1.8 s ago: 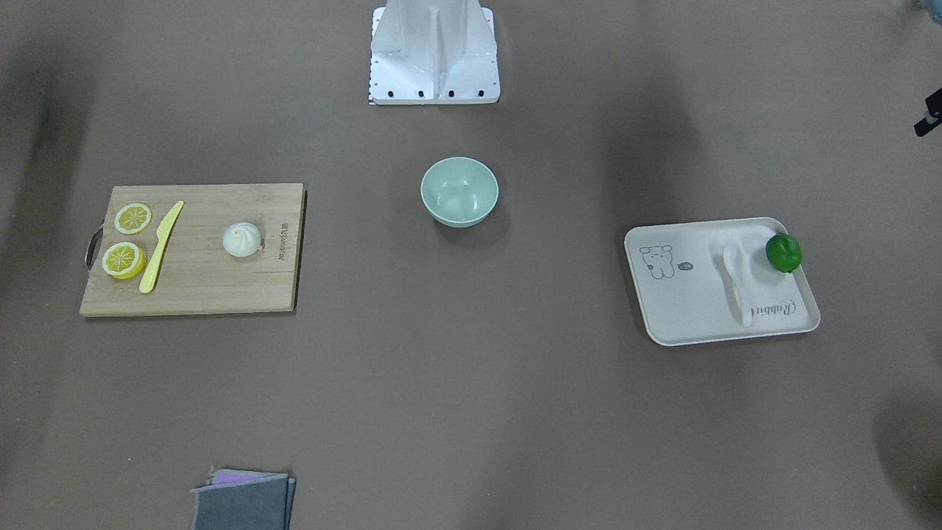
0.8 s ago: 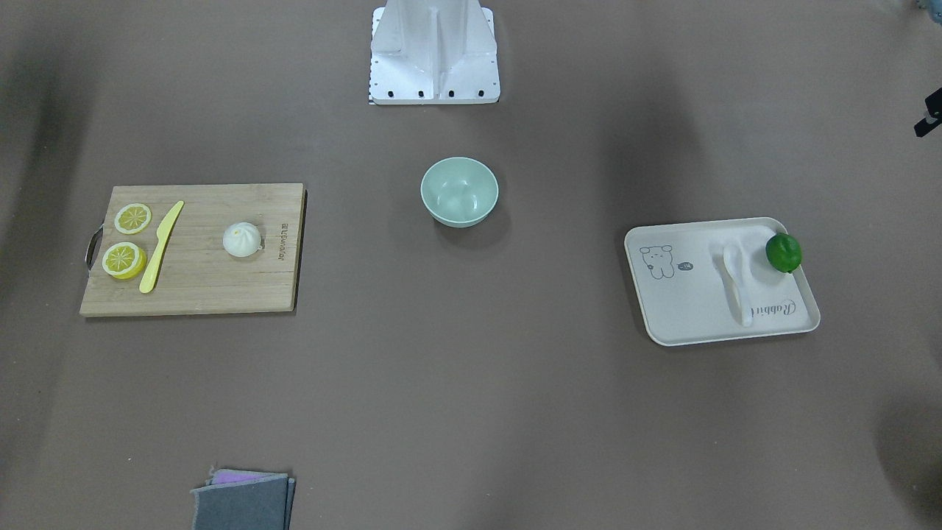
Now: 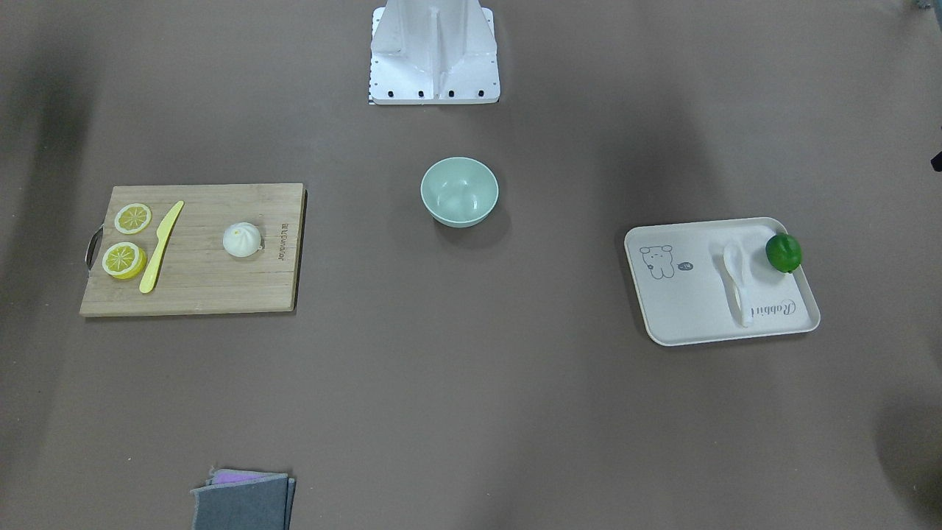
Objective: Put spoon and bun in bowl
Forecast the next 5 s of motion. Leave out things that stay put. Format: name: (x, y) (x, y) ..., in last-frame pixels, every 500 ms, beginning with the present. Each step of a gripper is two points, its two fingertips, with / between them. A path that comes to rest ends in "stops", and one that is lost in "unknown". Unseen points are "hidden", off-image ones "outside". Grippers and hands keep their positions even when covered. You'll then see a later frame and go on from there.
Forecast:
robot's left gripper: outside/(935, 168) outside/(906, 187) (900, 235)/(844, 222) (841, 269)/(786, 262) (812, 291)/(759, 285) (797, 309)/(750, 305) (770, 312)/(734, 309) (761, 311)/(730, 309) (747, 309)/(726, 308) (742, 308)/(727, 307) (731, 305)/(722, 304)
robot's right gripper: outside outside (47, 191)/outside (133, 211)/(73, 212) (148, 210)/(89, 211) stops

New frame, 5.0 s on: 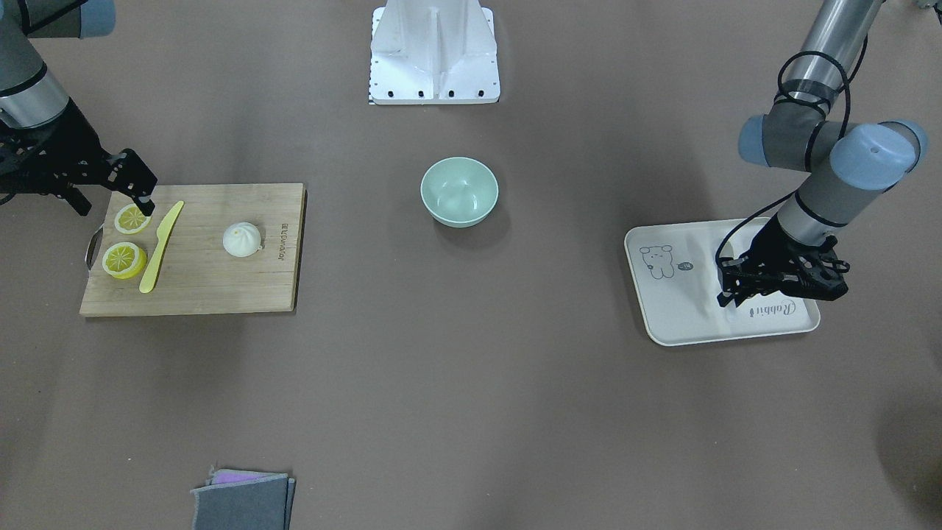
white plastic spoon: (729, 275) (672, 250) (597, 225) (506, 201) (462, 188) (459, 201) (457, 211) stops
robot's left gripper: (730, 304)/(721, 304) (693, 290)/(685, 289) (603, 254)/(595, 253) (505, 227)/(498, 226) (472, 213)/(464, 213) (464, 205)/(455, 204) (477, 204)/(446, 198) (553, 224)/(507, 215) (735, 249)/(684, 234) (869, 236)/(811, 218) (877, 233)/(819, 216)
robot's right gripper: (149, 212)/(91, 212) (151, 212)/(92, 212) (151, 213)/(93, 212) (152, 213)/(94, 213) (154, 212)/(95, 212) (154, 212)/(95, 212) (155, 212)/(97, 212) (196, 214)/(137, 218) (252, 212)/(194, 212) (268, 220)/(213, 217) (262, 232)/(216, 228)

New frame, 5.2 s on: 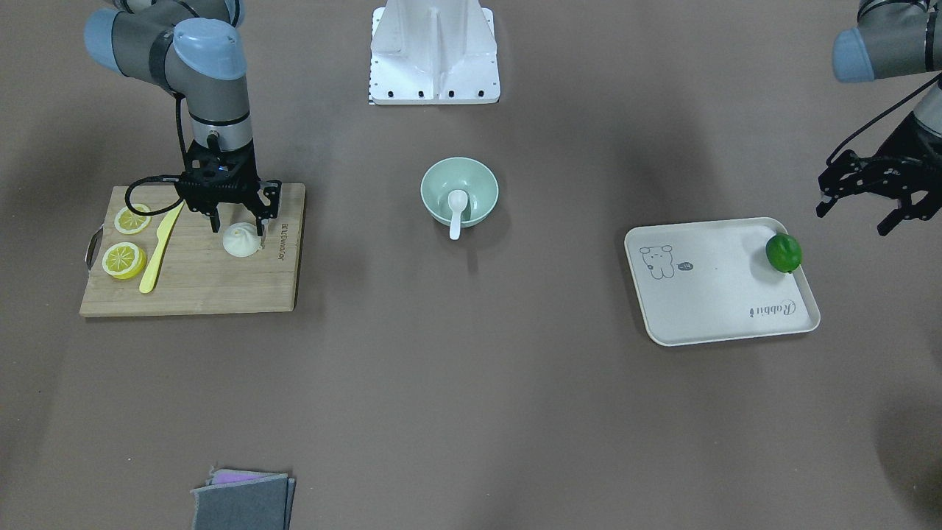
white steamed bun: (241, 239) (252, 238) (290, 222) (374, 181) (433, 168) (453, 172) (457, 180) (462, 188) stops
robot's right gripper: (260, 233)/(218, 230) (253, 234)/(233, 233) (293, 224)/(284, 222) (382, 173)/(377, 172) (445, 165)/(440, 163) (468, 161)/(462, 158) (489, 164)/(450, 151) (445, 188)/(388, 175) (264, 209)/(192, 207) (123, 208)/(41, 211) (25, 198)/outside

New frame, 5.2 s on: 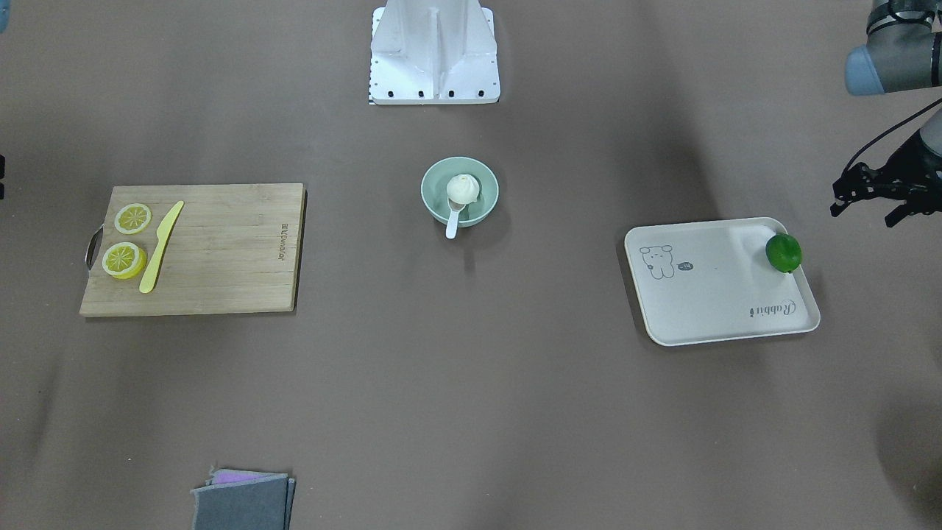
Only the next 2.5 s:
robot's left gripper: (886, 223)/(835, 213) (895, 212)/(845, 204) (905, 195)/(857, 189) outside/(935, 157) outside outside

